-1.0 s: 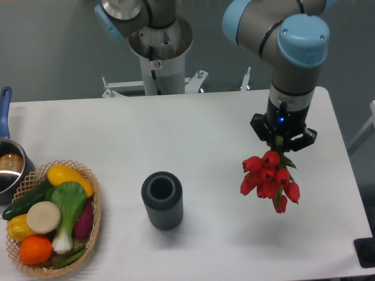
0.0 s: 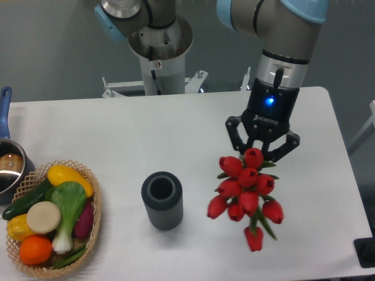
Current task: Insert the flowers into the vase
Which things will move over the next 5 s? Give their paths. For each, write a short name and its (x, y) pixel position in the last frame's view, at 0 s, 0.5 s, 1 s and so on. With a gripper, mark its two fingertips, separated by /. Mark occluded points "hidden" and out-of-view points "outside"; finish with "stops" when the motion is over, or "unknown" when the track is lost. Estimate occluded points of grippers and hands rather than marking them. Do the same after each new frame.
red tulip bouquet: (247, 193) (204, 185) (175, 185) (162, 190) (154, 196) (151, 196) (156, 194) (167, 191) (171, 175) (166, 168) (159, 166)
gripper: (252, 174)/(252, 174) (205, 173)/(205, 173) (178, 182)/(178, 182) (167, 189)/(167, 189) (161, 192)/(160, 192) (157, 192)/(155, 190) (166, 196)/(155, 184) (193, 190)/(162, 161) (218, 170)/(184, 147) (252, 159)/(215, 142) (277, 143)/(241, 134)

